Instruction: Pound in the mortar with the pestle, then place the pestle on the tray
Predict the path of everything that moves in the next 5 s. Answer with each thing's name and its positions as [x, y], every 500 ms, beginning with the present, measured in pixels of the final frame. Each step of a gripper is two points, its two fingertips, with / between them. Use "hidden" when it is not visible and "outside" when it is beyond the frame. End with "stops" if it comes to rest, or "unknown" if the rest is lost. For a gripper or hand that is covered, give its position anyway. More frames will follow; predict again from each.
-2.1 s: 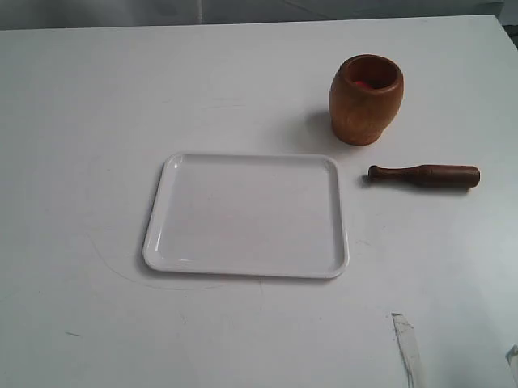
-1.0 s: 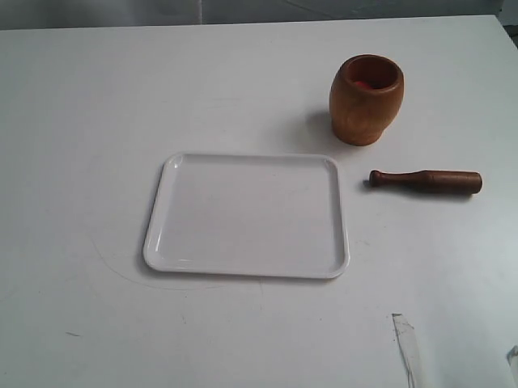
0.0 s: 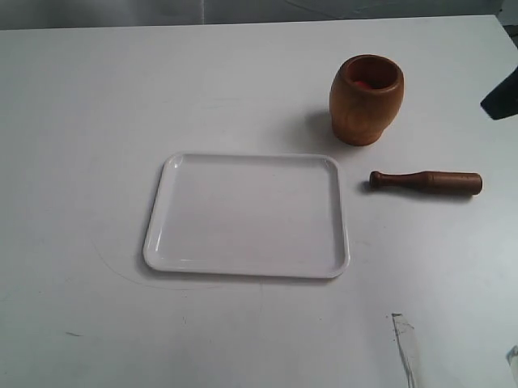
dark wooden pestle: [427, 182] [427, 179] [427, 184] [427, 188] [441, 133] hidden [384, 61] hidden [376, 58] [373, 55] [370, 51]
robot's right gripper: [489, 106]/[489, 106] [420, 176]/[421, 173] [396, 199]/[404, 165] [392, 194]/[395, 183] [400, 113]/[406, 100] outside [376, 34]/[392, 32] outside [368, 34]/[384, 30] outside outside

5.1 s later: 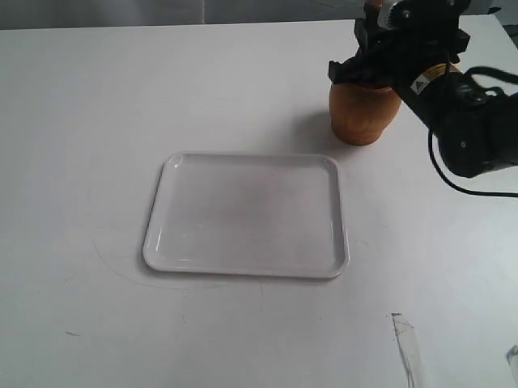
dark wooden pestle: [369, 50] hidden hidden [348, 39] [276, 156] [281, 209] [286, 213] stops
robot's right gripper: [360, 25]/[375, 21] outside outside outside [241, 170]/[250, 157] [246, 195]/[256, 185] [244, 195]/[264, 176] [257, 30]/[258, 29] [333, 129]/[333, 129] [372, 197]/[372, 197] outside

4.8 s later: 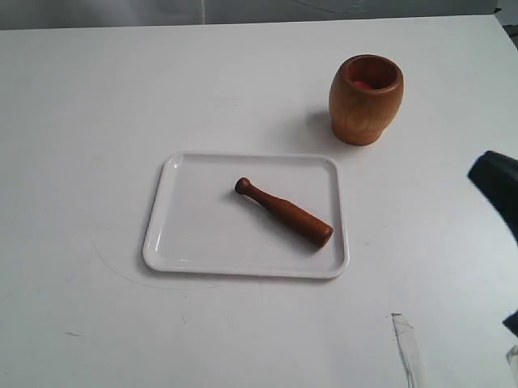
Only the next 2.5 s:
robot's right gripper: [485, 159]/[485, 159] outside outside outside outside outside

